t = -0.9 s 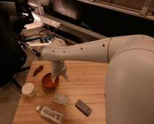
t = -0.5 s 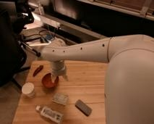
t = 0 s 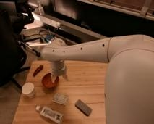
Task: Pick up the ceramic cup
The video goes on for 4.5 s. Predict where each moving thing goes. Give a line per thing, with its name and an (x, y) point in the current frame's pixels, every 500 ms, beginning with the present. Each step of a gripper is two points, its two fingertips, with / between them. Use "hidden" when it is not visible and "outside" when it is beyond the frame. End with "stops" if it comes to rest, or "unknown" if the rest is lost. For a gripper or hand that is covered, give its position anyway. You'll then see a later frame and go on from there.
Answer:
robot's right gripper: (54, 82)/(69, 80) (54, 82)/(69, 80) (54, 82)/(69, 80) (52, 81)/(67, 79) (43, 84)/(59, 80) (31, 90)/(46, 83) (25, 90)/(40, 82) (26, 90)/(40, 83) (28, 90)/(39, 84) (32, 88)/(34, 87)

